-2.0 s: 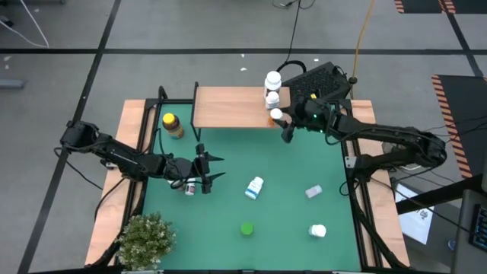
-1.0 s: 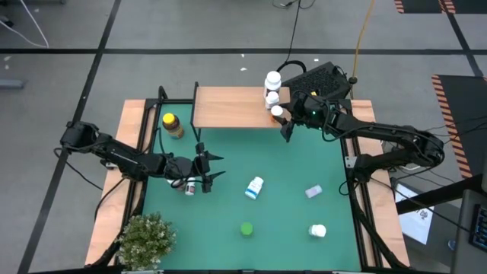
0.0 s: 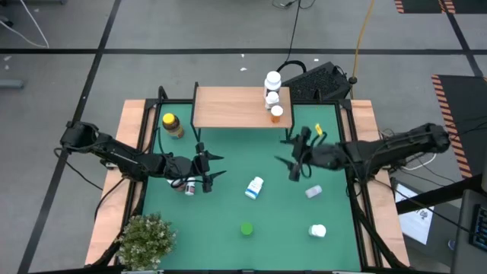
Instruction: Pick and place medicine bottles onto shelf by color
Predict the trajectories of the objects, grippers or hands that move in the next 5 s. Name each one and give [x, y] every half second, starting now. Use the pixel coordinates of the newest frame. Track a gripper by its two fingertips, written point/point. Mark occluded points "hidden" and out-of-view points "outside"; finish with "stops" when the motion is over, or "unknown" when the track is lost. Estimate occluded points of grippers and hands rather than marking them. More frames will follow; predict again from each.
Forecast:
robot's right gripper: [275, 157]/[279, 143] [297, 189]/[301, 177] [288, 203]/[289, 193] [259, 218]/[255, 203] [255, 228]/[248, 215] [249, 222]/[241, 210] [248, 226]/[240, 214] [254, 229]/[244, 218] [252, 232]/[242, 221] [250, 235]/[240, 223] [243, 223]/[236, 210]

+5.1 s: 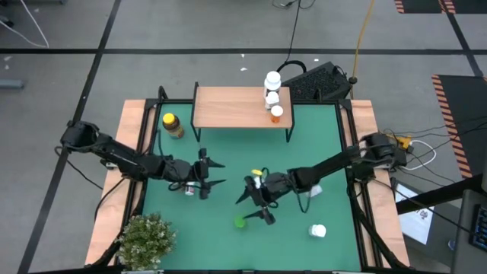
green-capped bottle: [240, 223] [240, 222] [235, 222] [233, 224] [232, 221] [234, 216] [231, 204] stops
robot's left gripper: [226, 167]/[226, 180] [226, 177]/[225, 190] [226, 174]/[225, 187] [226, 171]/[225, 185] [225, 168]/[226, 181] [226, 175]/[224, 188] [227, 180]/[223, 199] [230, 191]/[223, 209] [232, 190]/[225, 208] [235, 192]/[228, 210] [239, 197]/[232, 213]
robot's right gripper: [242, 218]/[236, 204] [249, 223]/[248, 208] [242, 226]/[239, 212] [235, 232]/[231, 219] [235, 229]/[232, 219] [240, 220]/[236, 209] [237, 203]/[235, 192] stops

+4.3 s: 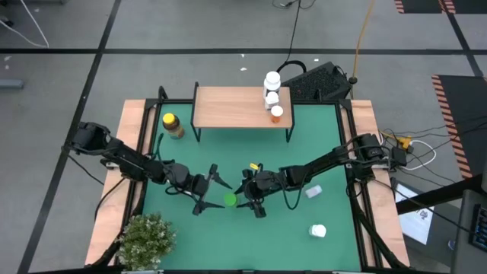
green-capped bottle: [230, 200] [230, 201] [230, 202] [231, 202] [230, 198] [233, 181] [243, 141] [243, 108] [250, 97] [251, 90] [251, 87]
robot's left gripper: [232, 190]/[225, 208] [239, 196]/[232, 213] [238, 199]/[232, 214] [238, 201]/[233, 212] [238, 197]/[234, 209] [237, 173]/[236, 184] [249, 131]/[250, 144] [246, 99]/[249, 110] [253, 89]/[256, 98] [253, 80]/[257, 89] [252, 79]/[257, 88]
robot's right gripper: [236, 206]/[233, 195] [236, 206]/[233, 196] [236, 207]/[234, 196] [236, 207]/[234, 196] [237, 203]/[235, 190] [252, 186]/[251, 173] [267, 160]/[269, 146] [278, 148]/[282, 135] stops

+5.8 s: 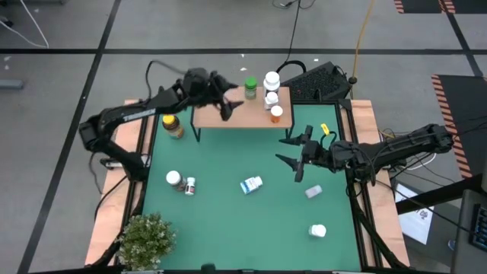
robot's left gripper: [238, 88]/[243, 102] [227, 135]/[229, 147] [238, 163]/[238, 175] [241, 182]/[239, 195] [241, 182]/[239, 195] [244, 183]/[242, 195] [245, 182]/[243, 196] [243, 181]/[242, 198] [244, 176]/[243, 193] stops
robot's right gripper: [276, 154]/[279, 141] [276, 154]/[279, 141] [271, 153]/[274, 140] [269, 164]/[270, 150] [262, 169]/[263, 154] [246, 177]/[246, 163] [252, 175]/[254, 162] [272, 185]/[276, 175] [268, 182]/[271, 172] [278, 187]/[280, 178] [309, 191]/[311, 180]

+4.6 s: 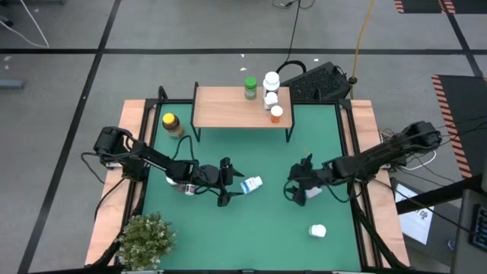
small pale lavender bottle: [314, 192] [314, 192] [314, 192] hidden hidden [271, 163] [262, 161] [264, 165] [261, 176] [257, 177] [256, 176]
robot's left gripper: [244, 176]/[243, 193] [244, 177]/[243, 193] [244, 177]/[243, 193] [243, 177]/[243, 193] [243, 177]/[243, 194] [244, 168]/[245, 184] [255, 160]/[257, 178] [256, 158]/[260, 175] [261, 163]/[262, 182] [262, 168]/[261, 186] [262, 173]/[261, 182]
robot's right gripper: [284, 190]/[287, 180] [310, 191]/[312, 181] [310, 197]/[310, 186] [308, 197]/[308, 189] [283, 185]/[285, 178] [267, 158]/[269, 154] [258, 154]/[259, 152] [261, 164]/[259, 157] [259, 180]/[256, 170] [254, 182]/[252, 172] [253, 183]/[251, 173]

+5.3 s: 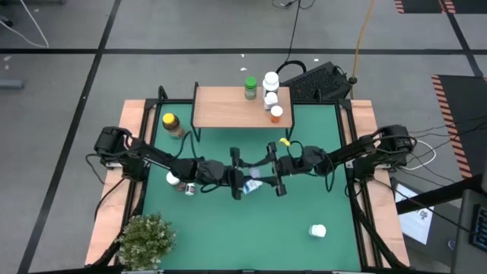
small pale lavender bottle: [255, 173] [244, 165] [245, 176] [245, 180] [247, 181] [247, 180] [247, 177] [247, 173] [248, 163] [249, 149] [250, 144]
robot's left gripper: [258, 166]/[258, 174] [247, 158]/[246, 164] [248, 169]/[245, 174] [247, 171]/[244, 176] [252, 171]/[249, 176] [253, 171]/[250, 176] [252, 168]/[249, 176] [243, 150]/[244, 164] [240, 146]/[240, 157] [238, 138]/[238, 148] [238, 136]/[240, 153]
robot's right gripper: [252, 177]/[250, 166] [261, 179]/[259, 167] [257, 176]/[258, 163] [250, 180]/[252, 179] [249, 179]/[250, 179] [246, 181]/[247, 180] [247, 182]/[247, 179] [247, 180]/[247, 173] [247, 159]/[248, 150] [247, 148]/[249, 138] [247, 151]/[248, 142]

